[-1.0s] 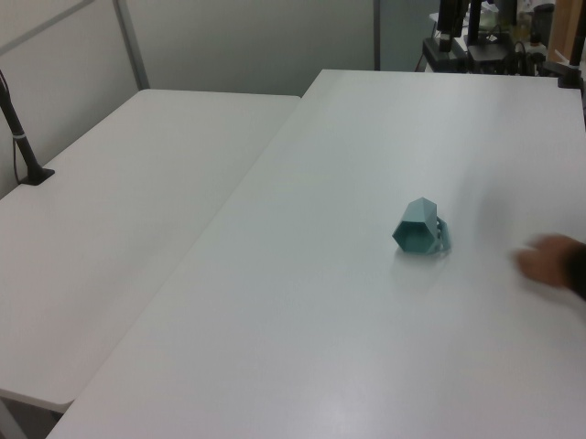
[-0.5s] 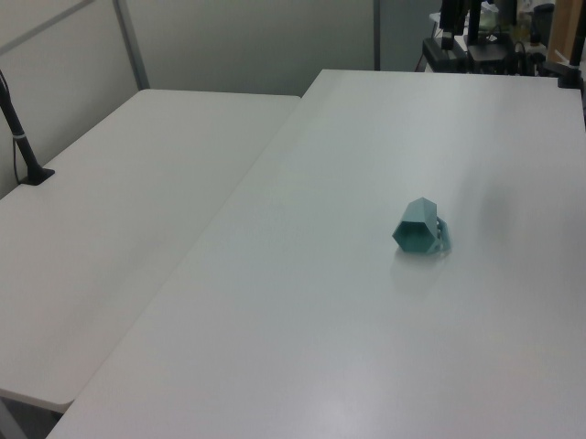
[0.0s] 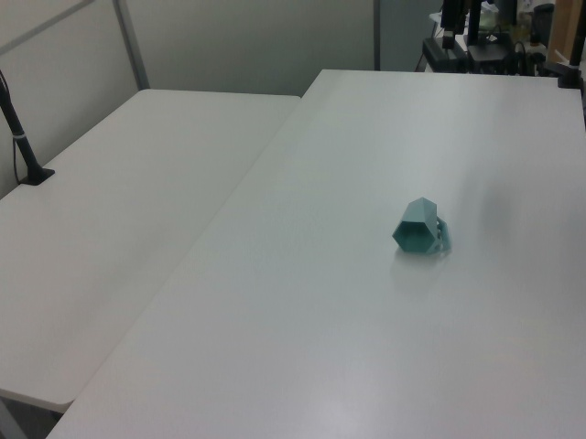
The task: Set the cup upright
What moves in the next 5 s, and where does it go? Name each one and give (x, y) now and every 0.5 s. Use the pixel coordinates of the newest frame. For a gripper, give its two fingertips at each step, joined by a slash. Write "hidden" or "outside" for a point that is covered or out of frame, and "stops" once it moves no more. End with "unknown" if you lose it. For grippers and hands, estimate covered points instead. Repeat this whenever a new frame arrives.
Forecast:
teal hexagonal cup: (420, 227) (420, 227) (420, 227) (420, 227) (420, 227) (420, 227) (420, 227) (419, 228) (417, 229) (412, 234) (401, 171)
gripper: (458, 34)/(448, 47) (452, 40)/(444, 54) (433, 69)/(428, 96) (417, 111)/(409, 150) (424, 158)/(421, 204) (421, 199)/(417, 246) (420, 205)/(415, 249) (417, 203)/(412, 242) (413, 213)/(412, 225) (408, 207)/(407, 214) (405, 149)/(404, 151)

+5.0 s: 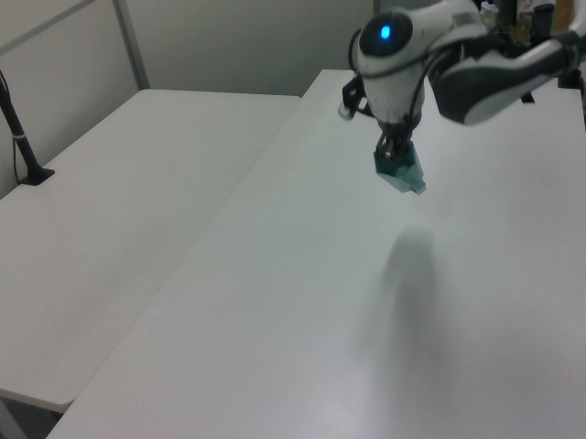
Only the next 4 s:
teal hexagonal cup: (400, 166) (399, 167) (402, 157) (402, 171) (401, 182) stops
gripper: (404, 147)/(403, 149) (405, 150)/(404, 151) (413, 138)/(412, 139) (411, 159)/(410, 159) (410, 169)/(409, 170) (415, 168)/(405, 173) (421, 136)/(397, 148) (448, 46)/(434, 57) (469, 19)/(461, 29)

